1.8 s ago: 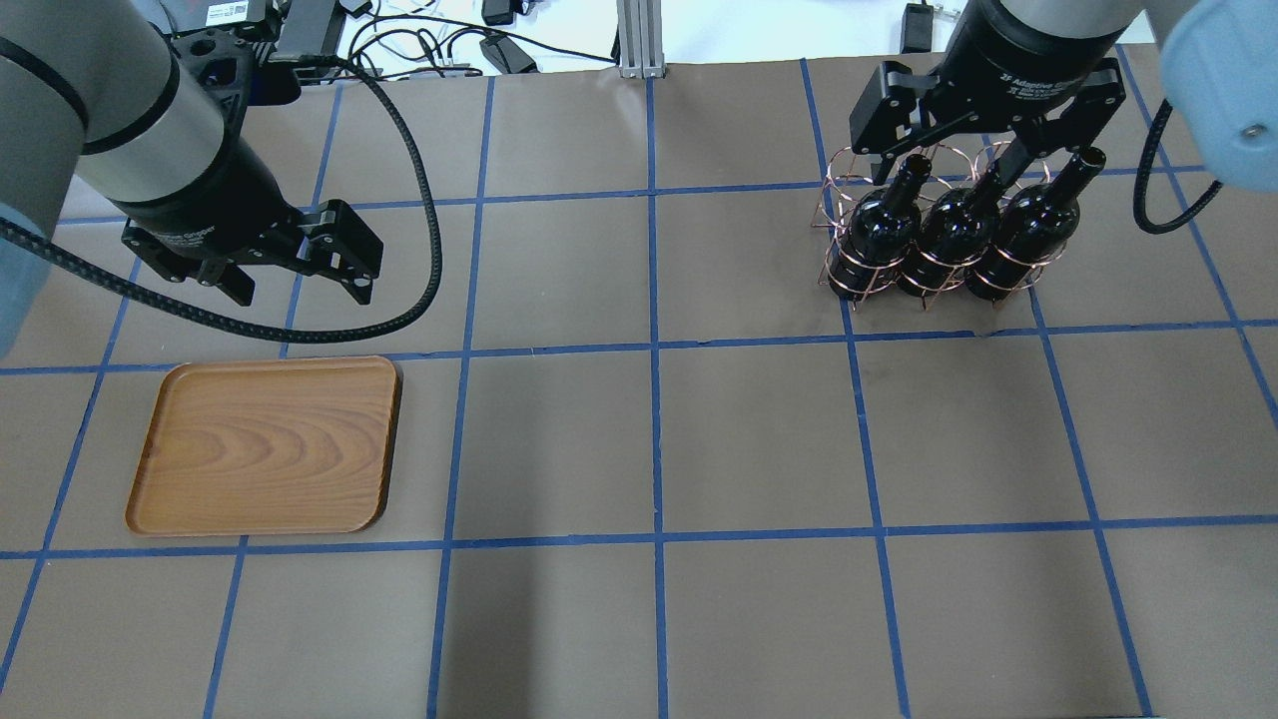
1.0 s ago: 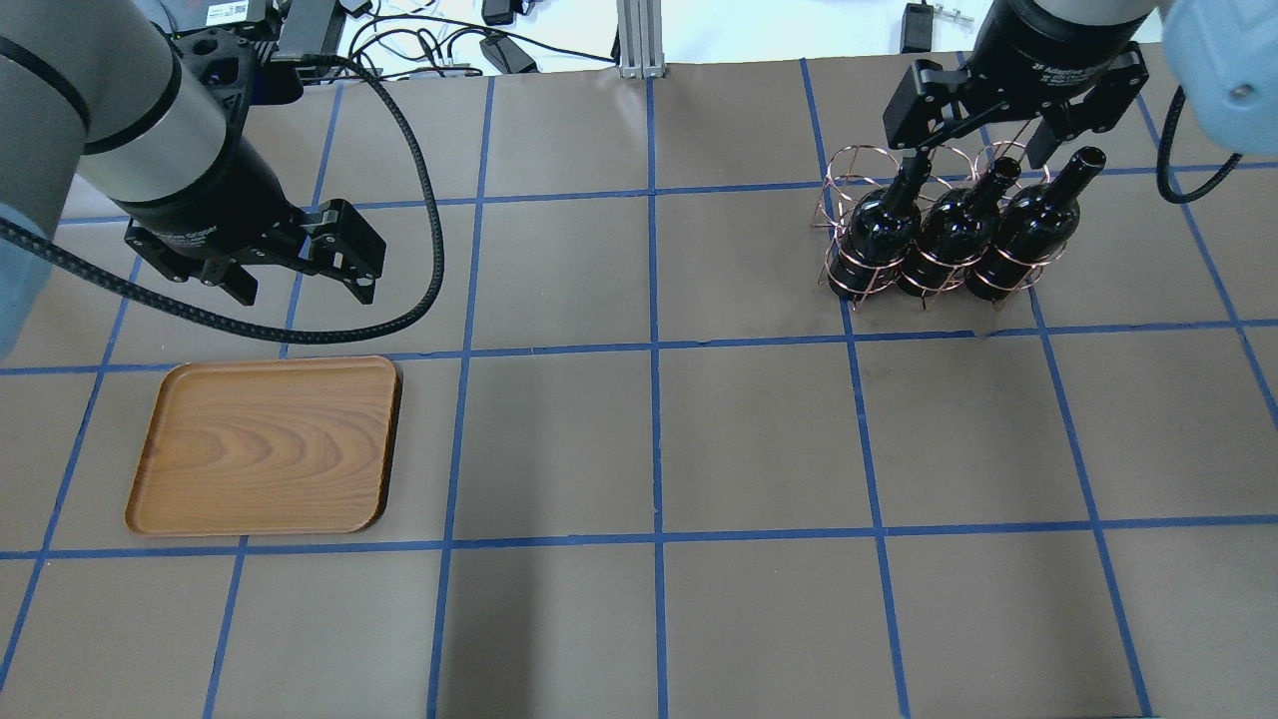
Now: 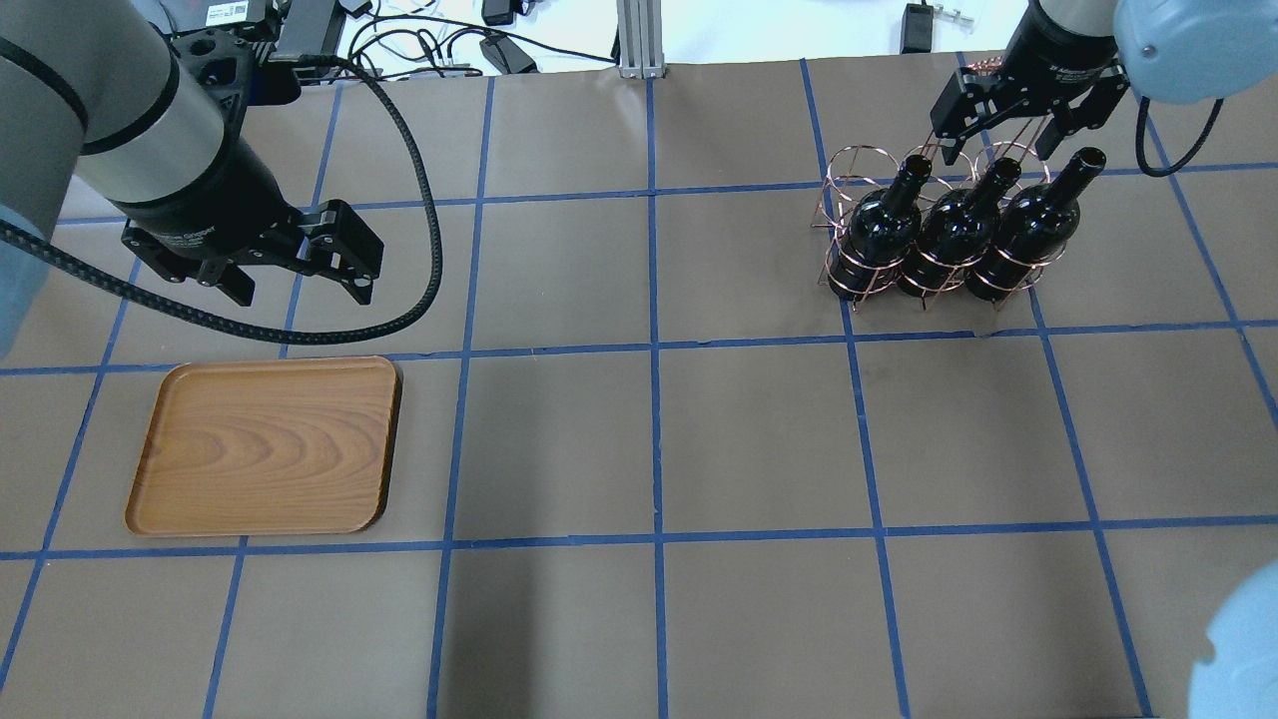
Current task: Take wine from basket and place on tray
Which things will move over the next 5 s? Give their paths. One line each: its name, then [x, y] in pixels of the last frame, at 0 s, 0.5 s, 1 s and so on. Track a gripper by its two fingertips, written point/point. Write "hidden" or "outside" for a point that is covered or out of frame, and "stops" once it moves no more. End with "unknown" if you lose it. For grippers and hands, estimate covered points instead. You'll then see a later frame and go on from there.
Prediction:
dark wine bottle: [955, 232] [955, 232] [957, 227] [974, 205] [986, 211] [872, 299] [695, 386] [627, 451] [613, 467] stops
robot's left gripper: [254, 294]/[363, 292] [254, 295]/[363, 293] [253, 296]/[362, 294] [255, 299]/[363, 297] [253, 298]/[362, 296] [246, 294]/[355, 291] [207, 282]/[316, 276] [169, 276]/[279, 272] [162, 279]/[270, 275] [165, 285]/[272, 282] [174, 291]/[281, 286]
robot's right gripper: [952, 151]/[1040, 146] [954, 175]/[1033, 170] [975, 193]/[1008, 191] [1001, 149]/[1034, 147] [1041, 131]/[1083, 128] [889, 253]/[927, 254] [670, 348]/[705, 352] [586, 437]/[621, 440] [579, 448]/[617, 450] [558, 426]/[654, 425] [663, 303]/[770, 297]

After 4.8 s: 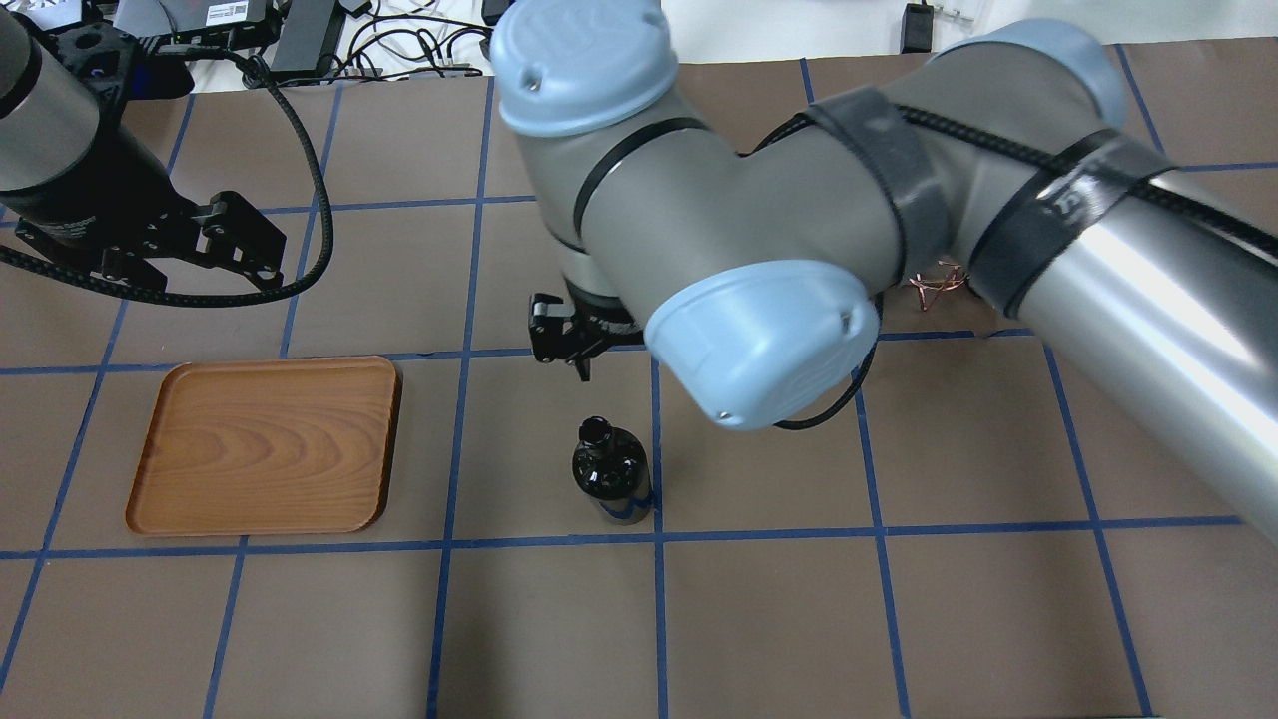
dark wine bottle: [613, 467] [613, 467] [613, 467] [613, 467] [613, 467] [614, 468] [615, 469] [617, 469] [516, 425] [375, 362] [252, 361]
robot's left gripper: [165, 289]/[273, 286] [222, 295]/[329, 288] [375, 327]/[482, 329] [502, 362]/[607, 374] [566, 393]/[663, 411] [566, 427]/[657, 449] [577, 437]/[646, 454] [595, 442]/[627, 450] [545, 393]/[578, 402] [332, 298]/[365, 305] [150, 309]/[180, 315]
robot's right gripper: [591, 370]/[694, 367] [766, 240]/[879, 231] [861, 203]/[979, 193] [862, 219]/[979, 212] stops

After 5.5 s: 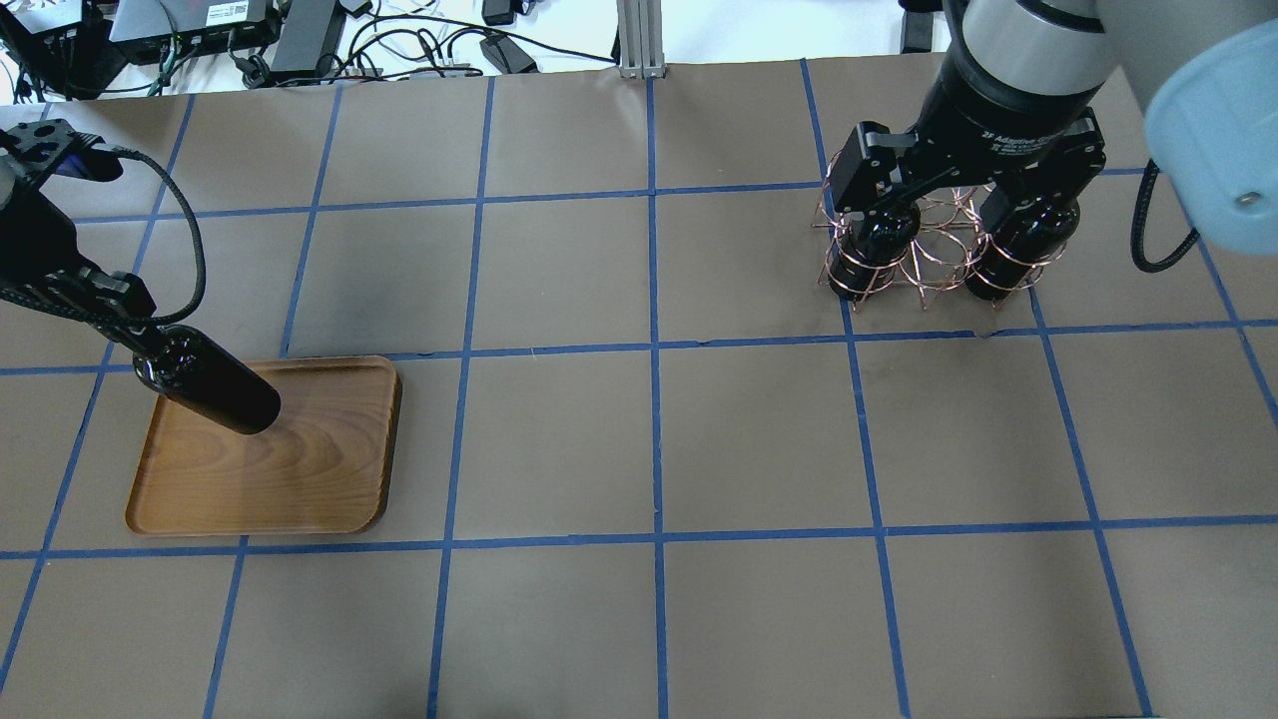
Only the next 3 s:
robot's left gripper: [120, 331]/[148, 337] [127, 343]/[154, 348] [127, 347]/[158, 353] [61, 334]/[150, 340] [78, 289]/[189, 283] [202, 282]/[313, 277] [249, 285]/[360, 280]

